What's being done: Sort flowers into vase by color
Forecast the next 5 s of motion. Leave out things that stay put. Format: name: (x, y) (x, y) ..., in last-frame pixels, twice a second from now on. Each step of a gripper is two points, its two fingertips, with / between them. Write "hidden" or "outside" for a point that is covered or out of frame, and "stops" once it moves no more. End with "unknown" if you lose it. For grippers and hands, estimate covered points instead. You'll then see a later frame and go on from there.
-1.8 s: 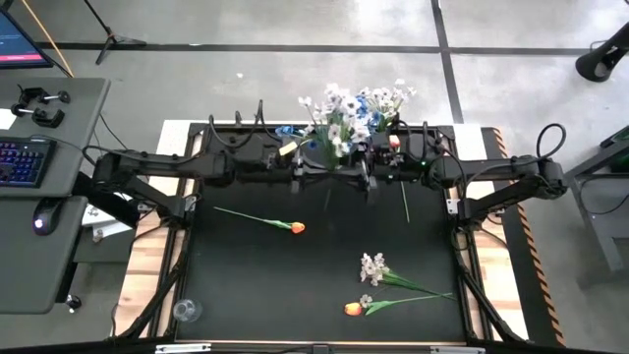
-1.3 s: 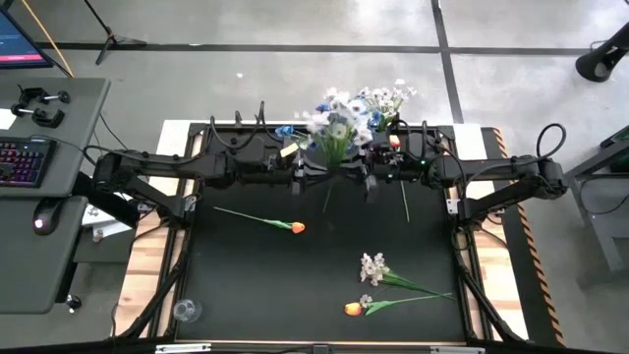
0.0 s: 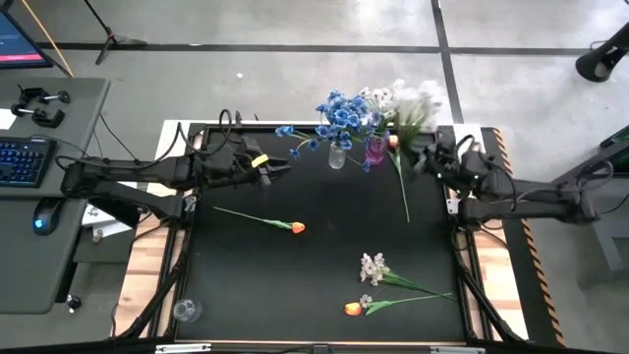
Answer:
white flower bunch: (415, 118) (412, 110) (409, 102) (401, 99) (390, 104) (387, 107) stops
left gripper: (289, 159)/(292, 168) (289, 158)/(292, 167) (290, 156)/(293, 165) (290, 155)/(293, 164) (290, 155)/(293, 164) (290, 155)/(293, 164) (290, 155)/(293, 164) (290, 154)/(293, 162) (290, 150)/(292, 158) stops
right gripper: (408, 149)/(406, 153) (403, 137)/(401, 141) (398, 124)/(396, 128) (391, 119)/(389, 123) (383, 127)/(382, 131) (381, 130)/(377, 140) (385, 127)/(378, 145) (393, 152)/(388, 167) (399, 211)/(404, 227) (404, 260)/(414, 276) (403, 267)/(406, 284)

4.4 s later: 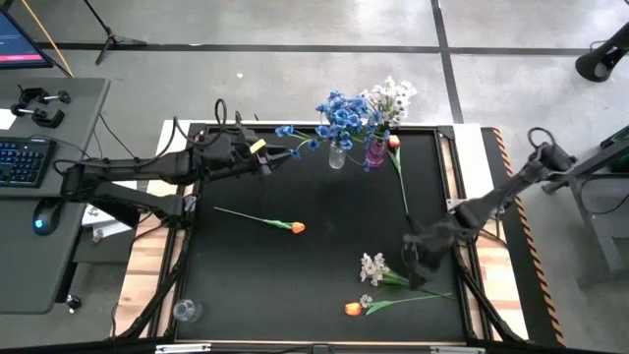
cream white flower bunch: (389, 278) (389, 278) (389, 278) (389, 278) (391, 259) (400, 228) (414, 199) (428, 169) (397, 149) (394, 138) (399, 130)
right gripper: (404, 259)/(416, 274) (403, 266)/(407, 282) (402, 273)/(399, 290) (401, 279)/(398, 288) (403, 264)/(401, 269) (407, 238)/(405, 243) (411, 213)/(409, 218) (416, 189)/(413, 193) (385, 165)/(383, 169) (384, 153)/(383, 157) (387, 141)/(386, 145)

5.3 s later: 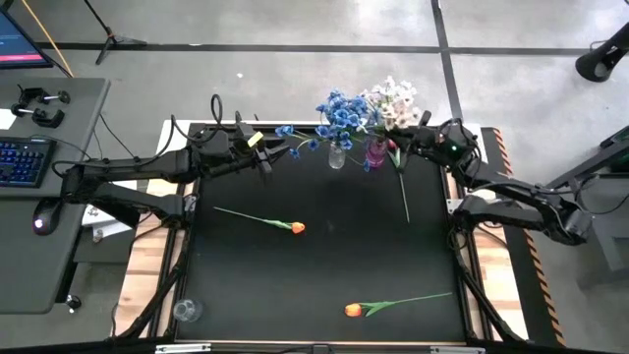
white flower bunch: (390, 109) (392, 107) (395, 105) (394, 106) (393, 109) (394, 111) (395, 113) (394, 114) (394, 118) stops
cream white flower bunch: (396, 125) (390, 122) (389, 120) (393, 117) (392, 117) (387, 120) (384, 122) (382, 125) (380, 134) (379, 141) (379, 142)
pink glass vase: (375, 152) (377, 150) (379, 148) (379, 149) (378, 153) (376, 157) (374, 161) (372, 164) stops
white flower bunch: (385, 110) (387, 108) (390, 106) (390, 107) (390, 110) (390, 112) (391, 114) (391, 116) (391, 120) stops
right gripper: (385, 133)/(384, 137) (382, 131)/(381, 135) (380, 130)/(379, 134) (381, 128)/(380, 132) (381, 132)/(379, 136) (378, 139)/(377, 143) (375, 143)/(374, 147) (371, 147)/(370, 151) (371, 149)/(369, 158) (376, 151)/(373, 164) (391, 158)/(387, 171)

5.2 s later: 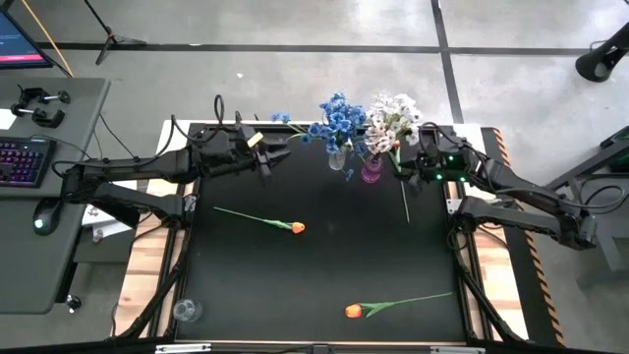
left gripper: (288, 144)/(291, 152) (280, 196)/(280, 204) (234, 270)/(216, 281) (211, 297)/(186, 306) (206, 299)/(180, 307) (203, 305)/(179, 311) (201, 304)/(177, 311) (201, 304)/(177, 311) (198, 305)/(177, 312) (199, 304)/(181, 310) (205, 295)/(187, 303)
right gripper: (398, 162)/(393, 175) (407, 180)/(402, 192) (392, 177)/(389, 189) (384, 177)/(383, 190) stops

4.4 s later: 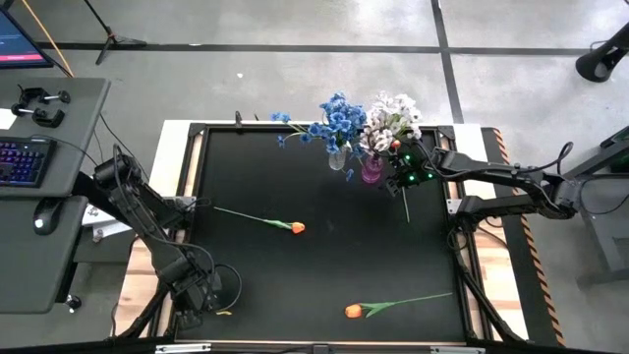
wide clear glass vase: hidden hidden hidden (211, 285) (232, 278) (253, 270) (266, 267) (275, 267) (279, 272) (283, 276) (282, 276)
left gripper: (198, 306)/(180, 312) (204, 297)/(186, 304) (209, 288)/(192, 297) (218, 279)/(202, 290) (235, 269)/(223, 285) (252, 260)/(245, 280) (268, 253)/(259, 268) (275, 244)/(266, 255) (268, 229)/(261, 240) (261, 214)/(256, 225) (259, 195)/(257, 206)
right gripper: (382, 178)/(381, 191) (382, 178)/(381, 191) (382, 178)/(381, 191) (382, 178)/(381, 191) (382, 178)/(381, 191) (381, 178)/(380, 191) (377, 187)/(378, 199) (361, 202)/(365, 215) (329, 228)/(338, 241) (296, 254)/(310, 267) (280, 265)/(296, 277)

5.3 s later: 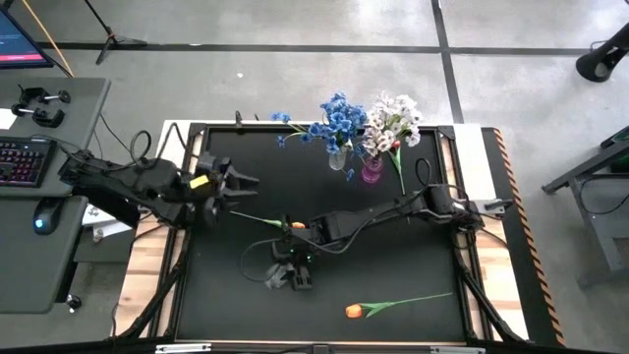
wide clear glass vase: (279, 274) (281, 273) (285, 278) (289, 280) (300, 273) (310, 266) (320, 261) (328, 263) (336, 265) stops
left gripper: (259, 181)/(258, 194) (259, 173)/(258, 184) (258, 168)/(258, 179) (257, 171)/(257, 182) (252, 192)/(251, 202) (247, 212)/(245, 223) (244, 230)/(242, 241) (248, 238)/(248, 250) (253, 247)/(253, 259) stops
right gripper: (277, 265)/(293, 277) (279, 260)/(295, 272) (279, 268)/(296, 281) (282, 273)/(299, 285) (291, 266)/(308, 278) (301, 260)/(318, 271) (310, 255)/(327, 266) (319, 257)/(335, 268) (328, 258)/(343, 270) stops

